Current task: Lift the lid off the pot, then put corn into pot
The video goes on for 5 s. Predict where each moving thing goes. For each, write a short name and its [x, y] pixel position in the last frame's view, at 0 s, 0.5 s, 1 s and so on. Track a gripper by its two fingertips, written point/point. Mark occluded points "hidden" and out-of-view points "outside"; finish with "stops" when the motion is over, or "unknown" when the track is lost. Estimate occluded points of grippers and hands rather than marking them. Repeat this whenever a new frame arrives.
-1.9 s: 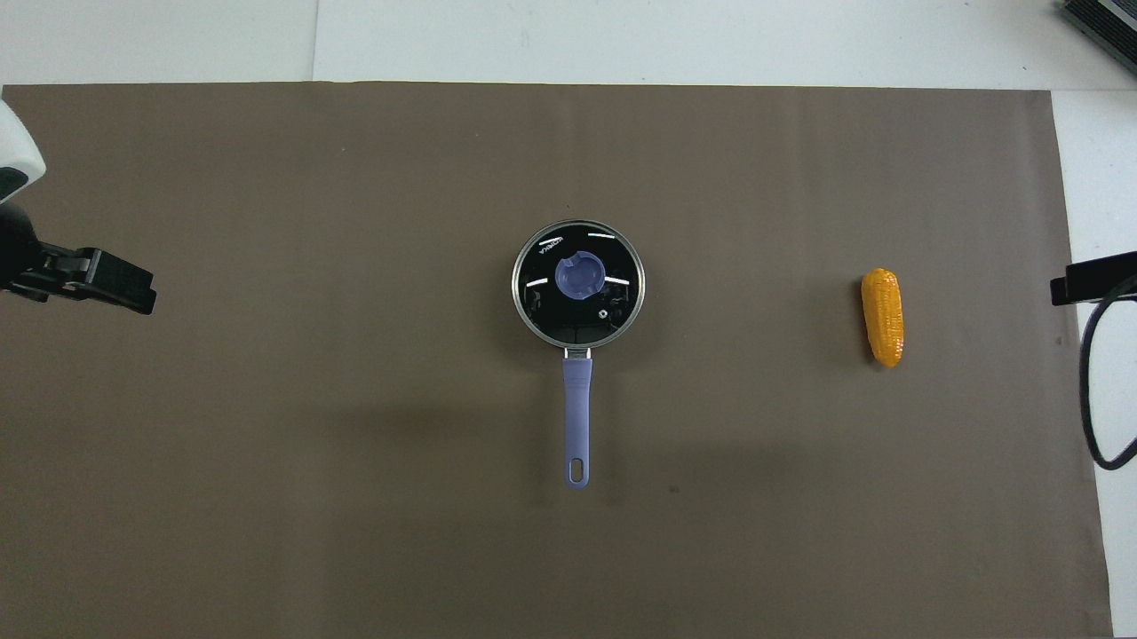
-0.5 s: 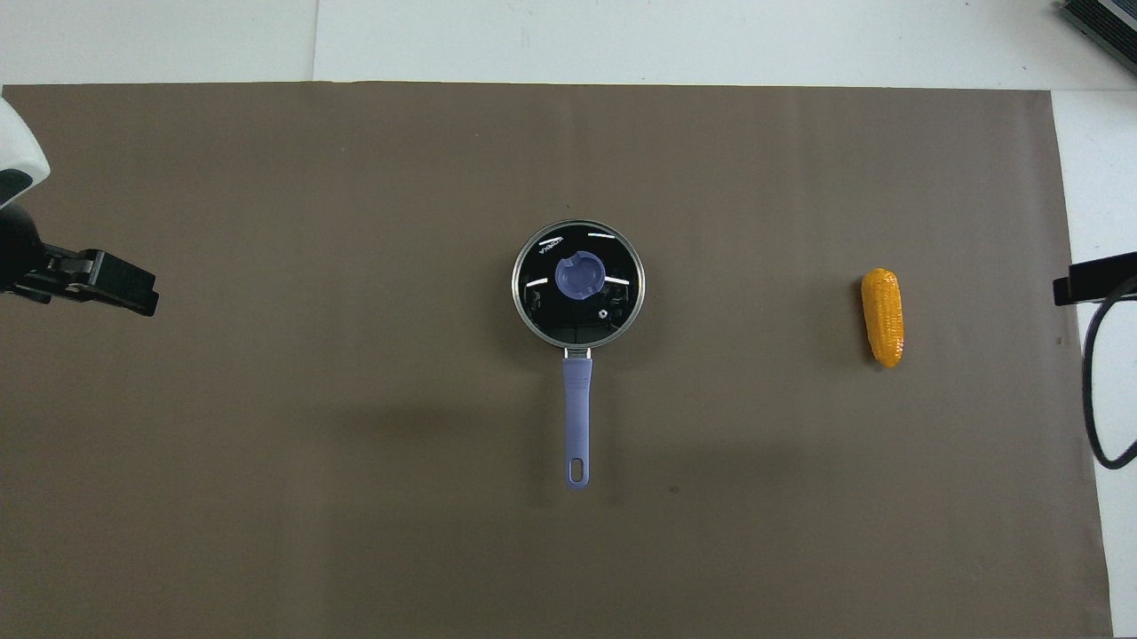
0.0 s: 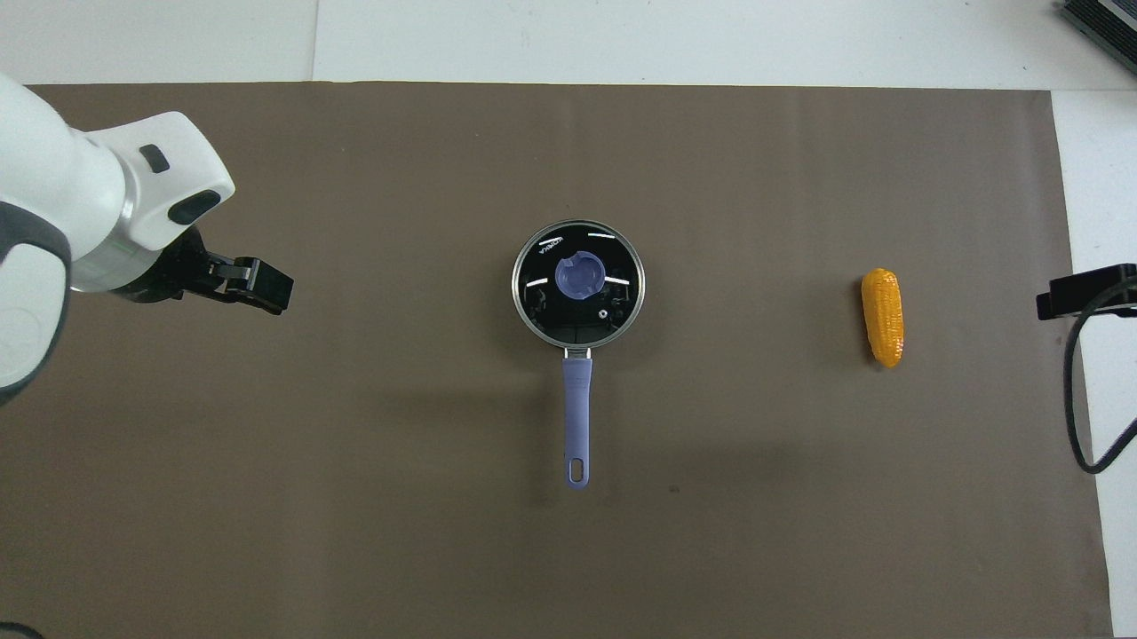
robot's left gripper: [268, 302]/[176, 289] [397, 293]/[313, 286] [498, 280]/[423, 282] [551, 226]/[478, 239] [612, 248]/[546, 260] [602, 254]/[537, 266] [602, 263]/[536, 274] [604, 268]/[538, 279] [609, 269]/[542, 279] [600, 271]/[556, 280] [600, 262]/[556, 272]
robot's right gripper: outside/[1048, 307] [1117, 291]/[1019, 292] [1012, 286]/[932, 287] [947, 281]/[878, 283] [914, 298]/[852, 299] [908, 307]/[846, 308] [905, 304]/[845, 306] [895, 306]/[857, 307] [887, 306]/[863, 307] [895, 294]/[870, 295] [896, 292]/[871, 293]

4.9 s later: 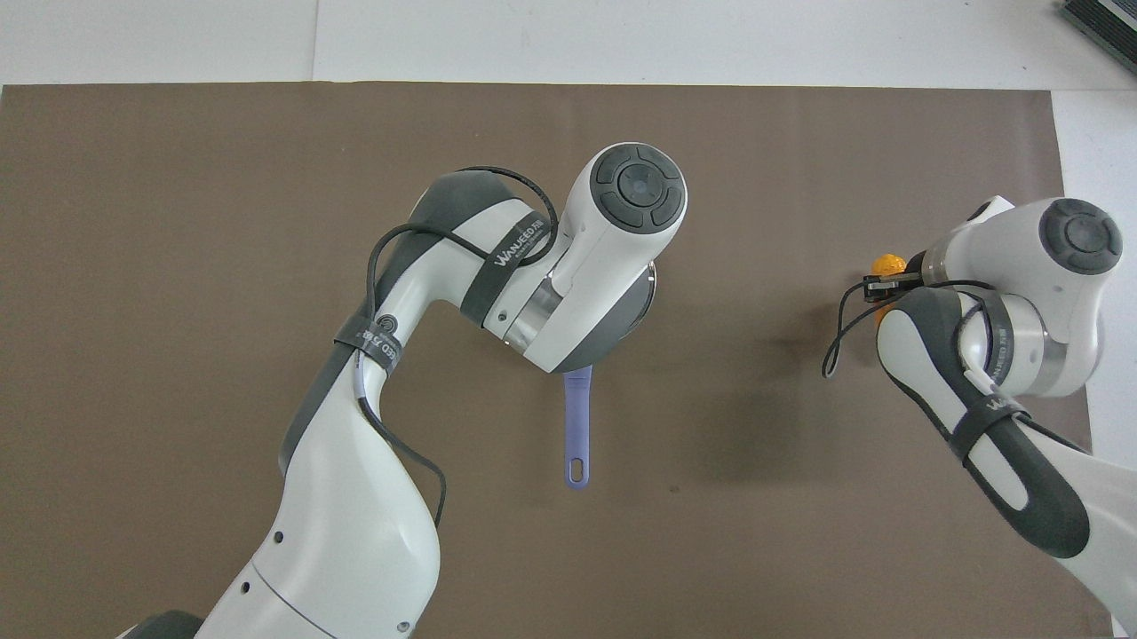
glass lid with blue knob: [590, 279] [582, 259] [516, 238] [443, 244] [351, 261] [261, 290] [218, 325] [223, 347] stops
yellow corn cob: [894, 307] [908, 298] [921, 279] [872, 272] [737, 270] [623, 275] [576, 282] [576, 289] stops
robot's left gripper: [599, 267]/[557, 276] [588, 244]/[542, 256] [507, 221]/[461, 235] [391, 237]/[343, 248] [303, 257]/[256, 270] [245, 279]/[199, 292] [228, 331]/[185, 343] [230, 339]/[186, 348] [241, 323]/[170, 337] [266, 284]/[192, 295] [251, 276]/[169, 280]
robot's right gripper: [896, 293]/[870, 294] [915, 286]/[888, 287] [918, 261]/[887, 263] [802, 271]/[770, 269] [674, 269]/[644, 263] [610, 265]/[582, 260] [591, 266]/[564, 261] [589, 269]/[563, 265] [588, 278]/[563, 273] [591, 285]/[566, 281] [599, 285]/[559, 280]

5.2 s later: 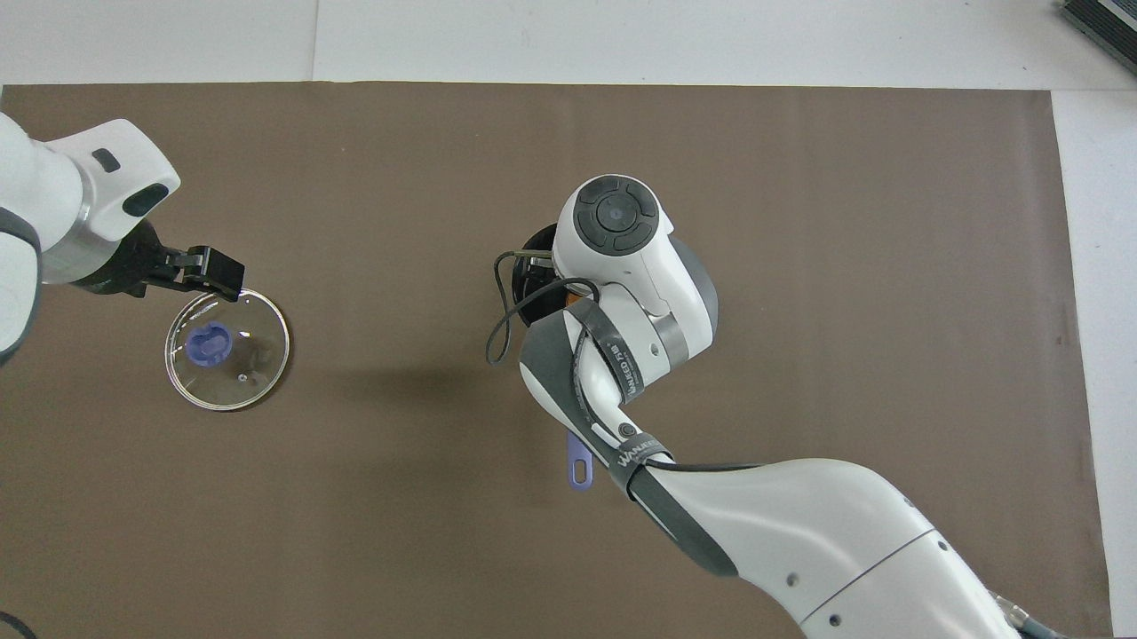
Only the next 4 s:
robot's left gripper: [231, 290]/[145, 288] [183, 303]/[87, 294] [170, 301]/[73, 289] [159, 291]/[60, 279] [158, 277]/[58, 265] stops
robot's right gripper: [609, 284]/[548, 276] [640, 251]/[571, 238] [750, 225]/[671, 209] [881, 248]/[790, 238] [995, 269]/[895, 258] [1113, 311]/[998, 301] [1123, 320]/[1008, 313] outside/[1034, 321] [1135, 325]/[1025, 319]

